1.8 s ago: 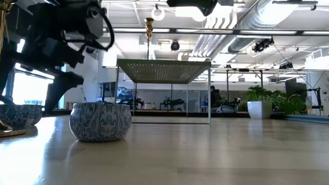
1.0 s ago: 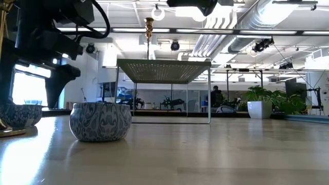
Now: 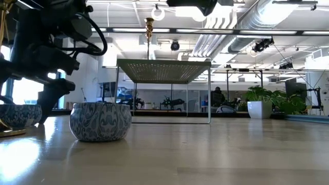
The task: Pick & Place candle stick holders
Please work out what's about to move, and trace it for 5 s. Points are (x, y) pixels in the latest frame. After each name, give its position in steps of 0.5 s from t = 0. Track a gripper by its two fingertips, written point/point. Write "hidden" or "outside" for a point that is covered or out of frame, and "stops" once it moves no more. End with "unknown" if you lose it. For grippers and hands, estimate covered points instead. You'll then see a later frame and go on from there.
blue patterned ceramic bowl: (20, 116) (20, 116) (20, 116) (20, 116) (22, 111) (28, 97) (38, 75) (65, 22) (85, 1) (95, 0) (103, 0)
robot's left gripper: (38, 122)/outside (38, 123)/outside (40, 123)/outside (44, 122)/outside (39, 125)/(3, 124) (40, 121)/(4, 120) (53, 88)/(24, 84) (79, 36)/(53, 20) (101, 5)/outside (108, 6)/outside (119, 6)/outside
robot's right gripper: outside/(166, 3) outside/(165, 1) outside/(165, 1) outside/(165, 1) outside/(165, 1) outside/(165, 1) outside outside outside outside outside

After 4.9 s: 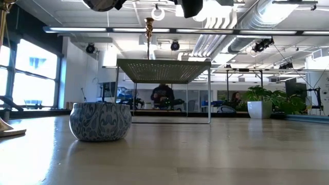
blue patterned ceramic bowl: (100, 0) (112, 0) (119, 9) (142, 5) (157, 31) (166, 38) (173, 45) (176, 54) (177, 56) stops
robot's left gripper: (116, 8)/outside (128, 2)/outside (136, 20)/(112, 7) (155, 19)/(137, 6) (164, 40)/(153, 31) (174, 48)/(165, 43) (180, 48)/(172, 44) (182, 63)/(174, 60) (182, 63)/(173, 60) (184, 63)/(174, 62) (185, 56)/(177, 57)
robot's right gripper: outside outside (151, 1)/outside outside outside stops

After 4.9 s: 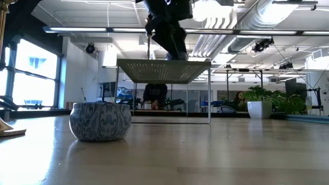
blue patterned ceramic bowl: (177, 58) (177, 58) (177, 58) (177, 58) (177, 58) (177, 58) (177, 58) (177, 58) (175, 62) (174, 65) hidden
robot's left gripper: (184, 58)/(175, 57) (182, 45)/(174, 44) (169, 12)/outside outside outside outside outside outside outside outside outside
robot's right gripper: outside outside outside outside outside/(158, 8) (163, 12)/(163, 26) (165, 30)/(164, 41) (169, 46)/(170, 55) (171, 54)/(173, 62) (173, 57)/(175, 64) (174, 17)/(170, 29)

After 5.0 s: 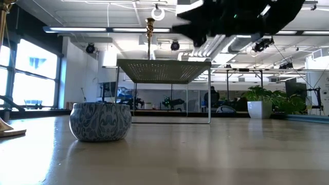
brass candlestick holder: (1, 67) (1, 67) (1, 67) (1, 67) (1, 67) (3, 65) (4, 66) (17, 65) (32, 63) (53, 48) (89, 18)
robot's left gripper: outside (90, 0)/outside (61, 19)/outside (29, 52)/outside (30, 70)/outside (36, 84)/outside (40, 76)/outside (40, 72)/outside (26, 60)/(23, 58) (55, 50)/(54, 50) outside
robot's right gripper: (174, 17)/(170, 29) (186, 13)/(181, 19) (187, 16)/(183, 23) (188, 21)/(184, 28) (188, 21)/(184, 28) (188, 22)/(184, 29) (189, 25)/(184, 31) stops

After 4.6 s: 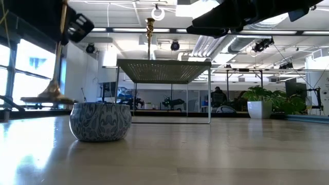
brass candlestick holder: (59, 41) (96, 12) (125, 3) (139, 25) (145, 32) (146, 33) stops
robot's left gripper: (62, 43)/(61, 42) outside outside (141, 27)/(141, 26) (145, 39)/(143, 38) (145, 42)/(144, 41) (145, 42)/(143, 42) (142, 43)/(141, 43) (136, 42)/(135, 41) (126, 33)/(125, 32) outside
robot's right gripper: (190, 25)/(185, 32) (190, 25)/(185, 32) (190, 25)/(185, 31) (192, 28)/(186, 34) (194, 34)/(188, 39) (196, 38)/(189, 43) (197, 40)/(190, 44) (198, 39)/(190, 44) (200, 37)/(191, 44) (205, 31)/(192, 40) (188, 42)/(178, 53)

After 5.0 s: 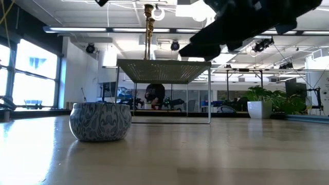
robot's left gripper: outside outside outside (86, 2)/outside outside outside (81, 17)/(76, 13) (83, 20)/(77, 16) (83, 20)/(78, 16) (81, 23)/(76, 19) (81, 23)/(76, 19)
robot's right gripper: (188, 42)/(178, 53) (161, 44)/(154, 55) (133, 43)/(128, 58) (120, 62)/(117, 77) (107, 64)/(110, 76) (101, 80)/(107, 90) (96, 104)/(102, 108) (100, 134)/(105, 133) (102, 94)/(106, 99) (97, 82)/(100, 88) (99, 98)/(96, 96)

